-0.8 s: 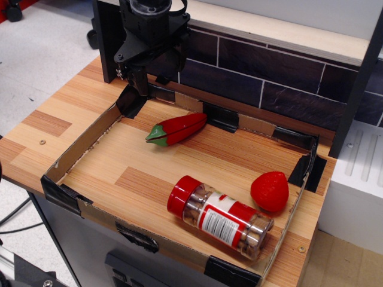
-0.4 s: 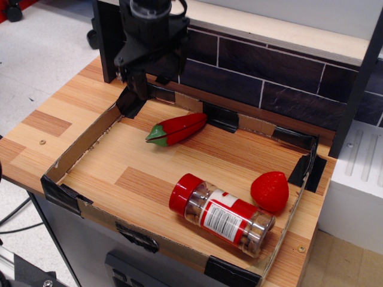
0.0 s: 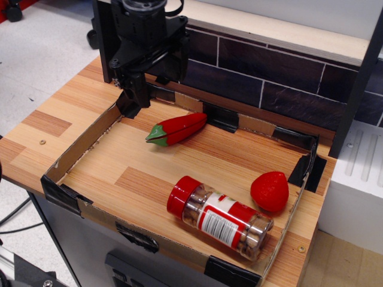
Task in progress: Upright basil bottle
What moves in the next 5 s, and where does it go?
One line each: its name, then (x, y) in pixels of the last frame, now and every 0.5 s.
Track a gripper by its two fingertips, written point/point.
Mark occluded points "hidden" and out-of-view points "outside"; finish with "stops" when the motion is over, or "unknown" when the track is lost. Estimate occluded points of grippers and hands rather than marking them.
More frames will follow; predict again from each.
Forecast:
basil bottle with red cap: (220, 218) (220, 217) (223, 213) (224, 212) (219, 219) (218, 220) (216, 220) (207, 203) (195, 174) (182, 151) (173, 141)
black robot gripper: (143, 106)/(180, 80) (165, 150)/(194, 116) (181, 187)/(206, 148) (188, 209)/(212, 169) (185, 221)/(210, 181) (178, 224)/(209, 186) (171, 224)/(208, 188) (162, 204)/(201, 169) (150, 172)/(190, 139) (138, 145)/(179, 114) (131, 132)/(171, 103)

